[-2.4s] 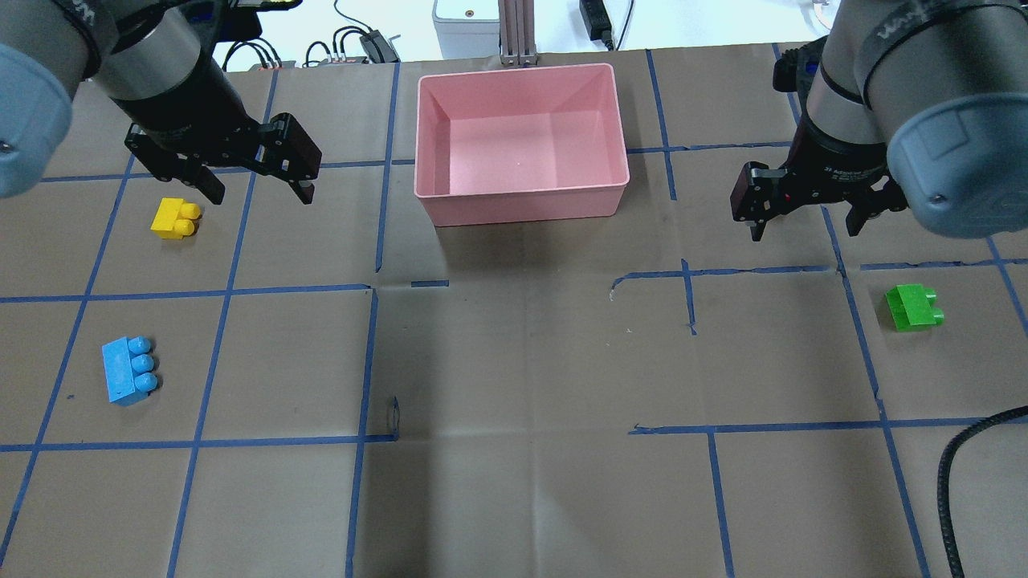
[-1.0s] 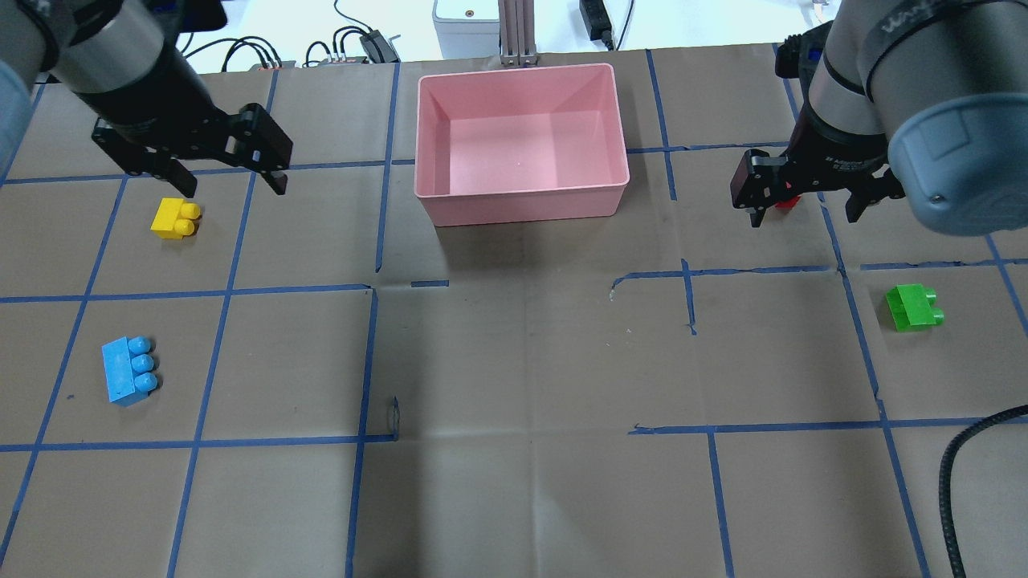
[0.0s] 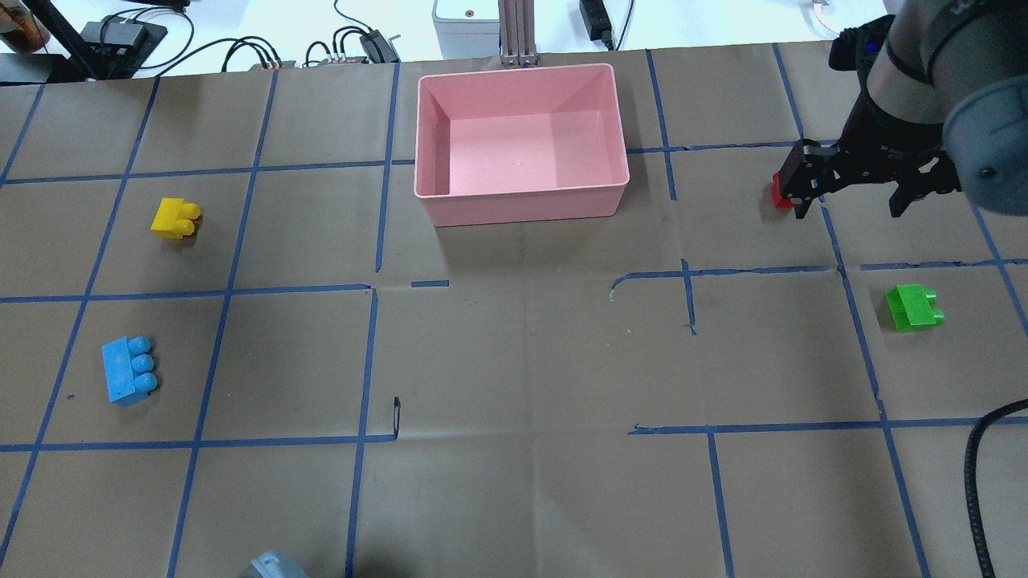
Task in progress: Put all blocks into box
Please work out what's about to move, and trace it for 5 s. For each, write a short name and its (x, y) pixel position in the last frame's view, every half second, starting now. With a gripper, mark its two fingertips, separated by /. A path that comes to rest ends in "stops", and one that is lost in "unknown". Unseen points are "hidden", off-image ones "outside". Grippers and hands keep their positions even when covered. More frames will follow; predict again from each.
blue block: (128, 369) (128, 369) (128, 369) (128, 369) (128, 369) (128, 370) (125, 370) (115, 367) (54, 304) (34, 233) (105, 169)
green block: (914, 307) (914, 307) (914, 307) (914, 307) (914, 307) (914, 307) (915, 306) (920, 302) (906, 224) (774, 130) (615, 100)
robot's left gripper: outside outside/(39, 288) (39, 343)/(101, 311) (79, 358)/(135, 329) (103, 368)/(156, 341) (110, 368)/(159, 345) (118, 368)/(153, 351) (109, 365)/(145, 348) (43, 311)/(83, 293) (12, 222)/(56, 209) (89, 151)/(132, 144)
robot's right gripper: (801, 212)/(888, 211) (902, 226)/(989, 219) (952, 268)/outside (924, 297)/(994, 303) (908, 299)/(972, 303) (899, 299)/(960, 302) (892, 305)/(949, 309) (899, 306)/(939, 308) (920, 245)/(965, 244) (758, 128)/(801, 119) (550, 71)/(585, 57)

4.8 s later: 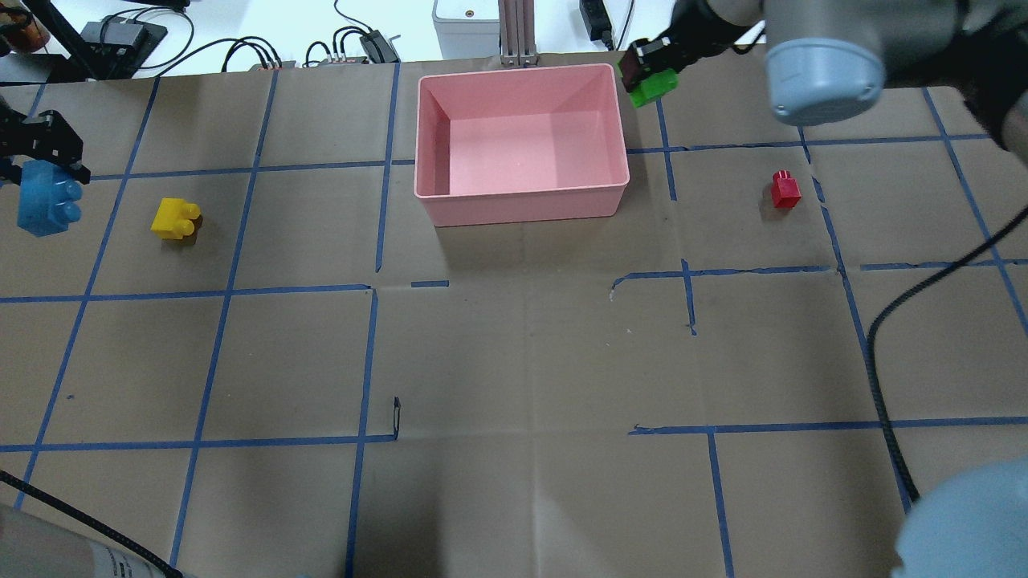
blue block: (48, 198) (165, 139) (281, 81) (412, 95) (447, 105) (464, 136) stops
green block: (649, 80) (580, 120) (512, 159) (509, 161) (509, 161) (516, 163) stops
red block: (784, 189) (784, 189) (784, 189) (784, 189) (784, 189) (784, 189) (784, 189) (784, 189) (784, 186) (784, 172) (756, 126)
robot's left gripper: (45, 189)/(88, 179) (145, 112)/(185, 107) (272, 77)/(310, 71) (397, 91)/(435, 85) (442, 99)/(479, 93) (409, 78)/(466, 68) (275, 60)/(344, 49) (79, 104)/(148, 100) (49, 155)/(108, 150) (129, 184)/(177, 181) (160, 216)/(205, 215)
robot's right gripper: (630, 85)/(669, 72) (512, 78)/(549, 63) (525, 73)/(577, 53) (683, 94)/(745, 82) (798, 147)/(863, 139) (780, 193)/(839, 192) (758, 192)/(812, 193) (756, 194)/(806, 195) (760, 197)/(799, 197) (776, 182)/(796, 181) (746, 123)/(768, 121)

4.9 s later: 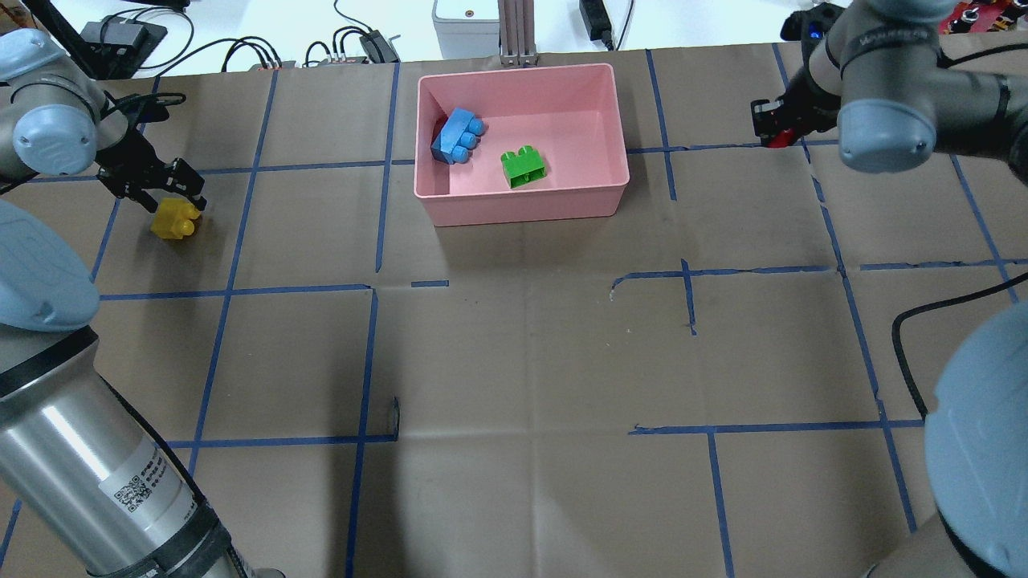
yellow block: (175, 218) (174, 220) (171, 215) (152, 190) (155, 142) (282, 88) (420, 96) (462, 113) (485, 153) stops
red block: (779, 130) (626, 103) (578, 112) (514, 138) (492, 161) (452, 175) stops
robot's left gripper: (159, 214)/(204, 212) (158, 219)/(201, 219) (164, 221)/(197, 222) (143, 197)/(174, 198) (111, 134)/(147, 134) (262, 91)/(300, 88) (413, 102)/(449, 99) (451, 121)/(485, 120) (420, 100)/(478, 99) (370, 91)/(437, 94) (264, 117)/(340, 124)
robot's right gripper: (758, 132)/(780, 131) (625, 111)/(647, 111) (522, 131)/(542, 133) (508, 132)/(529, 134) (499, 103)/(557, 106) (585, 114)/(654, 108) (672, 152)/(753, 139) (709, 176)/(800, 162) (711, 190)/(800, 177) stops

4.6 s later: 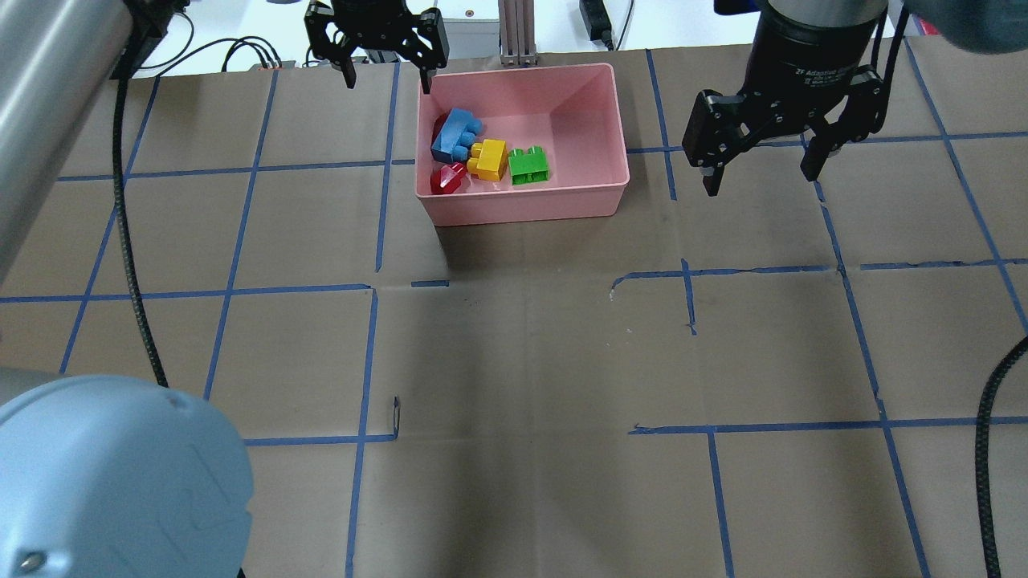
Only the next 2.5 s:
robot's left gripper: (355, 89)/(424, 93) (248, 131)/(326, 138) (215, 195)/(295, 201) (214, 211)/(296, 216) (211, 207)/(294, 208) (212, 206)/(295, 205)

